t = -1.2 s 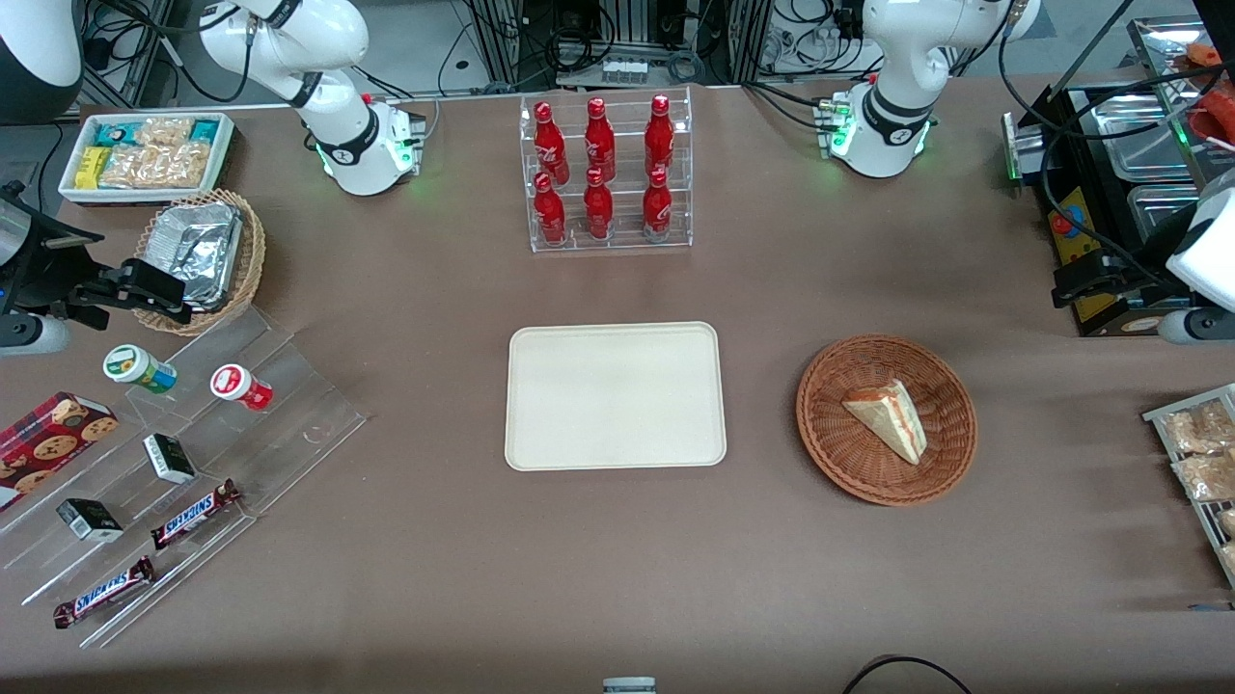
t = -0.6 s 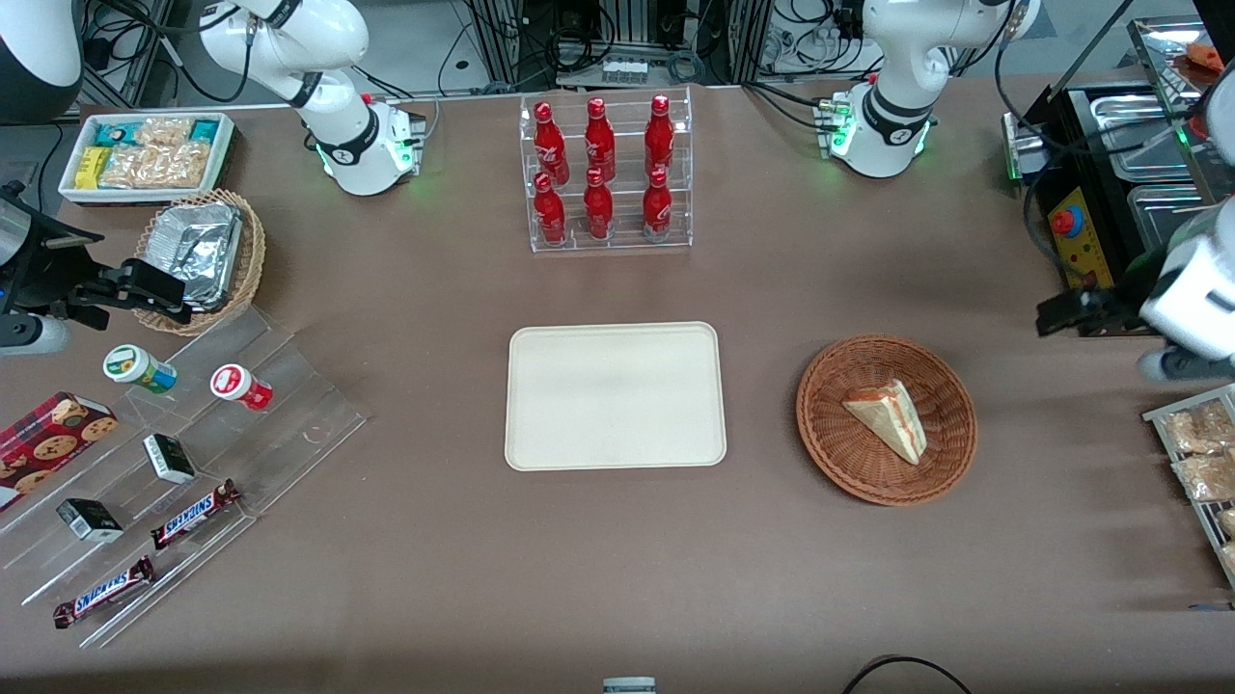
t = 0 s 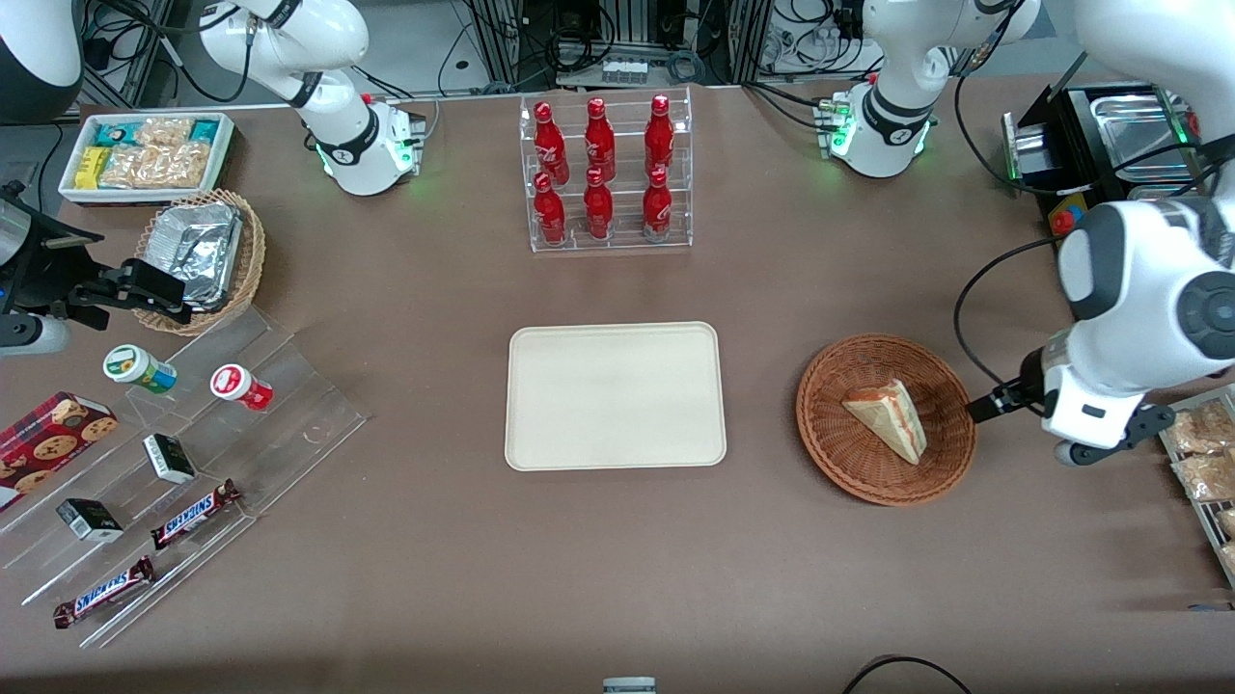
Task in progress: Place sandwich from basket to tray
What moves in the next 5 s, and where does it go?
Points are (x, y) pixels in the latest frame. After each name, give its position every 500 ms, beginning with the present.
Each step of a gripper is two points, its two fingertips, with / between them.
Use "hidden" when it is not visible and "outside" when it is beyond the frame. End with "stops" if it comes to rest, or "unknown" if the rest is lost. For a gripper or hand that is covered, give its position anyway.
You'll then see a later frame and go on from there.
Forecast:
triangular sandwich: (888, 418) (888, 418) (888, 418) (888, 418) (888, 418) (894, 413) (838, 402) (758, 391) (703, 391) (662, 389) (646, 387)
gripper: (975, 410)/(1031, 385) (912, 434)/(953, 396) (890, 433)/(928, 397) (883, 427)/(921, 392) (878, 420)/(911, 388) (890, 413)/(902, 401) (859, 373)/(867, 367) (748, 365)/(757, 362) (685, 368)/(693, 366) (660, 369)/(668, 368) (641, 370)/(649, 370)

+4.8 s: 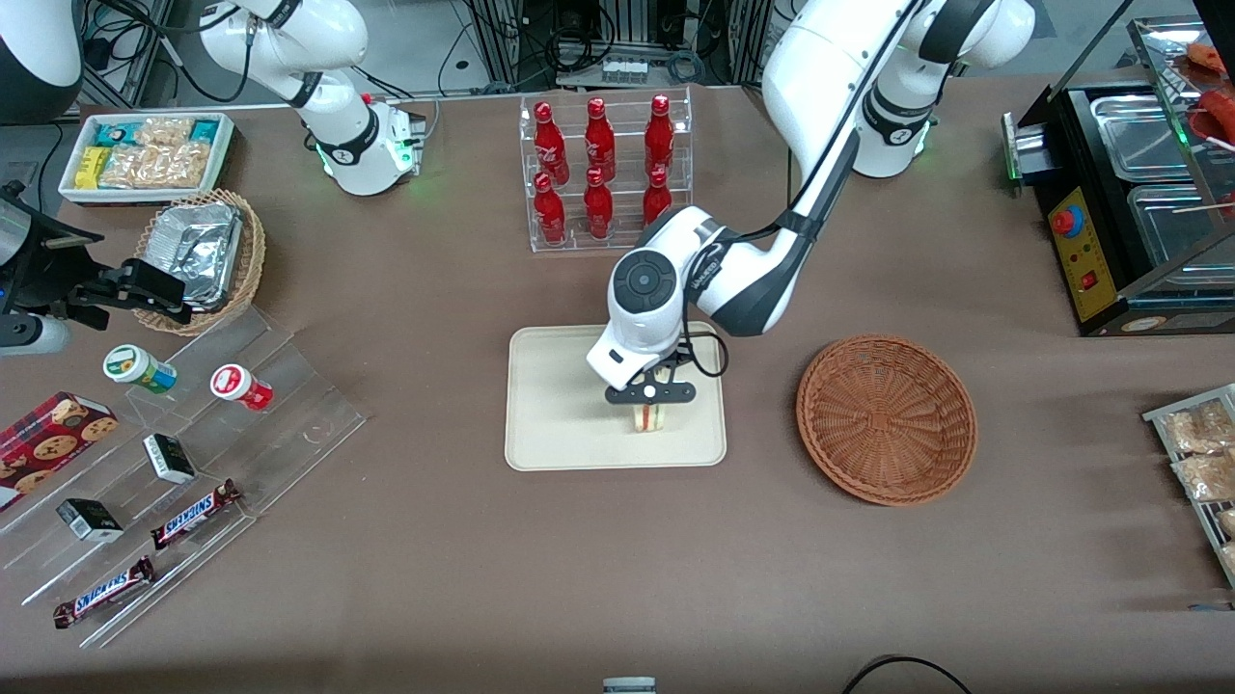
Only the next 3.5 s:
gripper: (645, 371)/(653, 370) (641, 368)/(648, 368) (628, 367)/(662, 366) (639, 339)/(702, 335) (756, 317)/(828, 312) (916, 312)/(995, 310) (1038, 294)/(1120, 297) (1057, 255)/(1143, 260)

